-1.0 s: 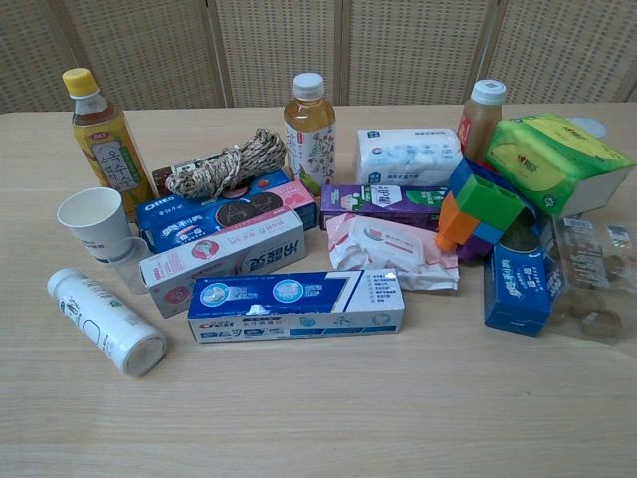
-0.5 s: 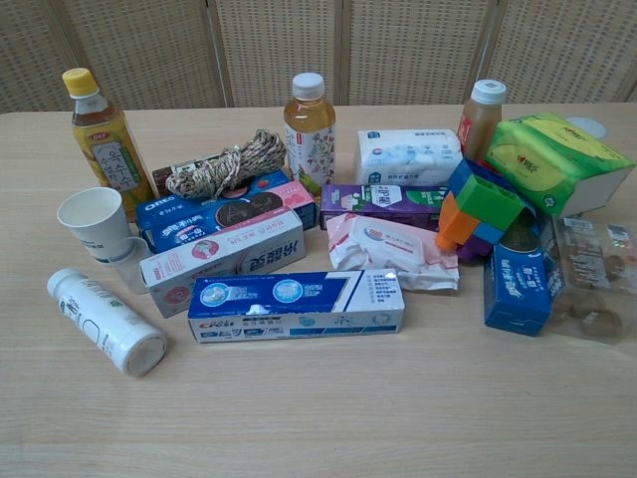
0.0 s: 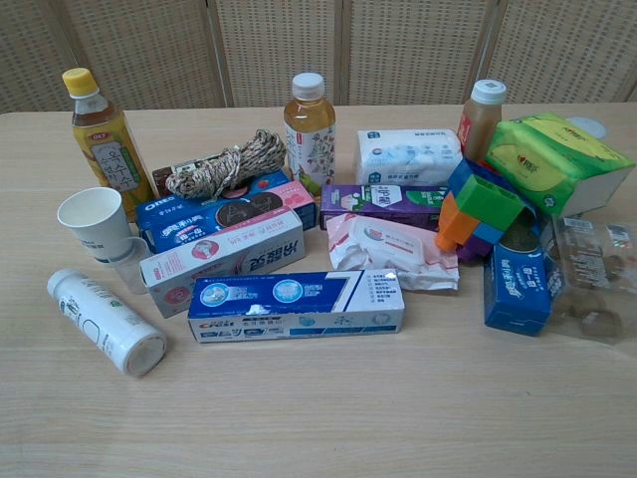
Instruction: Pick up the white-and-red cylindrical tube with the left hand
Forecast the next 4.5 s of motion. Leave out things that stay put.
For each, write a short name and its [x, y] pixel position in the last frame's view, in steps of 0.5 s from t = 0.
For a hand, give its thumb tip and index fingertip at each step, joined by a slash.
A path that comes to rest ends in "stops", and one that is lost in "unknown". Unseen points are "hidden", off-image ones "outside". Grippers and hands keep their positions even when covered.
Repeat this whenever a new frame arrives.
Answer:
white-and-red cylindrical tube: [108, 322] [108, 322] [108, 322] [110, 321] [102, 337] [102, 344] [107, 350] [110, 332] [76, 196] [39, 68]
grey robot hand: outside [0, 308]/[15, 256] [35, 322]/[77, 280] [70, 331]/[110, 291] [76, 350]/[116, 309] [83, 361]/[124, 319] [93, 369]/[130, 327] [98, 352]/[131, 309] [64, 222]/[91, 170] [22, 100]/[46, 35]

